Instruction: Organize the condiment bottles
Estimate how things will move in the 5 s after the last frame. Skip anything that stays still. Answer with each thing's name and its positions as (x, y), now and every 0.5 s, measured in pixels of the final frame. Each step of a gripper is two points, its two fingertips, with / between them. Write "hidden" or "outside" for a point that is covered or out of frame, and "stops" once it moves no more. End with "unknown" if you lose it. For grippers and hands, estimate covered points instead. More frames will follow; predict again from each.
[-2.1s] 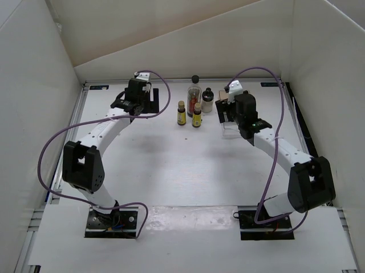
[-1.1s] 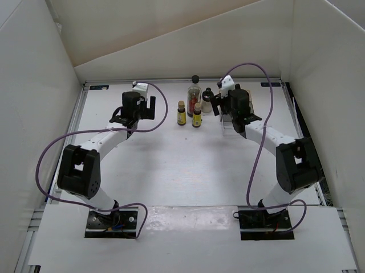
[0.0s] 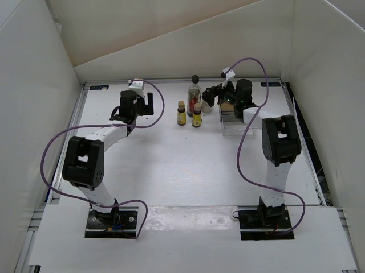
white bottle with black cap: (208, 101) (208, 101) (208, 101) (208, 101) (208, 101) (208, 100) (209, 100) (213, 96) (222, 84) (232, 86) (236, 91)
robot's left gripper: (135, 104)/(152, 105) (136, 105)/(152, 106) (137, 105)/(153, 106) (137, 103)/(153, 104) (138, 104)/(154, 105) (138, 104)/(154, 105) (138, 104)/(154, 105) (139, 104)/(155, 105) (140, 104)/(156, 105) (142, 102)/(158, 103) (143, 102)/(158, 103)
robot's right gripper: (203, 96)/(214, 89) (200, 95)/(211, 88) (201, 94)/(209, 88) (202, 93)/(209, 88) (202, 92)/(210, 87) (204, 90)/(208, 88) (205, 89)/(208, 87) (207, 82)/(211, 80) (221, 72)/(225, 69) (230, 73)/(234, 71) (234, 80)/(238, 78)

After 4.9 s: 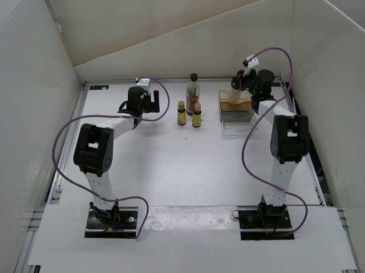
white bottle with black cap: (235, 91) (237, 93) (238, 95) (241, 95) (242, 96) (244, 97) hidden (244, 97) stops
robot's left gripper: (142, 103)/(158, 104) (144, 102)/(159, 103) (145, 104)/(160, 106) (146, 103)/(161, 104) (146, 104)/(162, 105) (143, 103)/(159, 104) (139, 103)/(156, 104) (135, 103)/(151, 103) stops
robot's right gripper: (234, 77)/(237, 75) (237, 80)/(241, 79) (238, 84)/(241, 83) (242, 85)/(246, 84) (238, 85)/(249, 81) (225, 72)/(238, 65) (197, 86)/(208, 76) (188, 82)/(198, 74) (185, 80)/(193, 73) (186, 79)/(189, 76) (188, 78)/(192, 75)

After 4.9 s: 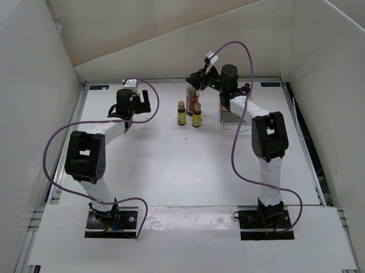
tall bottle with red label: (193, 95) (197, 93) (199, 89) (203, 84) (223, 84) (234, 90) (241, 93) (241, 96) (241, 97) (240, 99) (239, 100)
robot's left gripper: (133, 104)/(149, 103) (133, 103)/(149, 102) (134, 103)/(150, 102) (134, 103)/(150, 102) (137, 103)/(153, 103) (141, 100)/(157, 101) (143, 99)/(159, 100) (145, 100)/(161, 100) stops
robot's right gripper: (187, 79)/(190, 75) (193, 76)/(197, 73) (194, 74)/(198, 71) (196, 67)/(200, 63) (217, 62)/(221, 58) (230, 74)/(235, 70) (240, 70)/(246, 67) (240, 77)/(245, 74) (241, 78)/(246, 75) (240, 80)/(245, 78) (239, 81)/(243, 79)

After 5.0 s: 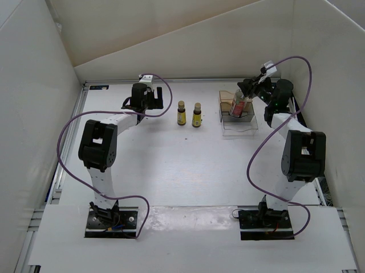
robot's left gripper: (147, 100)/(162, 101) (147, 104)/(162, 105) (147, 103)/(163, 103) (147, 103)/(163, 103) (147, 102)/(163, 103) (146, 104)/(161, 104) (144, 101)/(160, 102) (142, 101)/(158, 101) (139, 102)/(155, 102) stops
robot's right gripper: (238, 82)/(243, 80) (236, 83)/(241, 81) (234, 83)/(238, 80) (234, 83)/(238, 80) (232, 83)/(242, 77) (226, 78)/(237, 68) (200, 110)/(208, 100) (195, 117)/(203, 109) (195, 108)/(203, 101) (193, 109)/(200, 103) (194, 107)/(197, 104)

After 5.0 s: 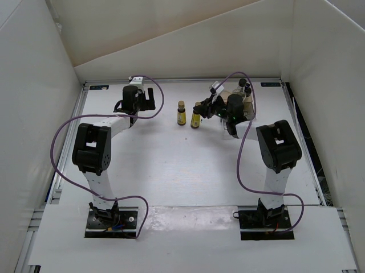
small bottle with yellow label: (196, 116) (205, 115) (222, 112) (236, 112) (245, 114) (243, 122) (243, 122) (244, 122) hidden (244, 122) (244, 122)
robot's left gripper: (138, 101)/(154, 101) (139, 102)/(155, 102) (145, 104)/(160, 105) (147, 100)/(162, 101) (148, 100)/(163, 102) (149, 100)/(164, 101) (150, 102)/(165, 103) (150, 102)/(165, 103) (148, 104)/(164, 105) (141, 105)/(156, 105) (138, 104)/(153, 104)
robot's right gripper: (194, 107)/(197, 104) (200, 107)/(203, 103) (219, 105)/(224, 101) (236, 102)/(241, 99) (244, 105)/(249, 102) (243, 112)/(248, 110) (242, 113)/(249, 110) (240, 108)/(252, 103) (209, 106)/(219, 97) (181, 116)/(188, 108) (176, 109)/(183, 101)

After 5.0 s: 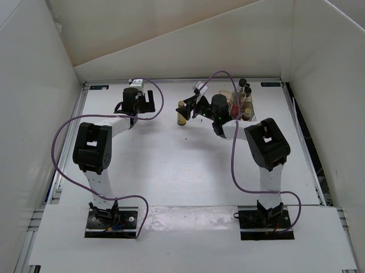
small bottle with yellow label: (181, 114) (181, 114) (183, 119) (210, 114) (228, 115) (232, 119) (231, 119) (229, 121) stops
robot's left gripper: (138, 104)/(153, 104) (136, 104)/(151, 103) (135, 104)/(150, 103) (136, 106)/(151, 106) (143, 105)/(158, 105) (145, 102)/(160, 103) (146, 104)/(161, 104) (147, 104)/(162, 105) (147, 104)/(162, 105) (147, 105)/(162, 105) (147, 107)/(162, 108)
robot's right gripper: (176, 109)/(183, 101) (174, 108)/(180, 101) (177, 111)/(180, 108) (202, 107)/(206, 103) (222, 109)/(227, 106) (229, 108)/(234, 105) (228, 109)/(233, 107) (226, 112)/(231, 110) (226, 112)/(231, 110) (226, 112)/(231, 110) (224, 108)/(234, 105)

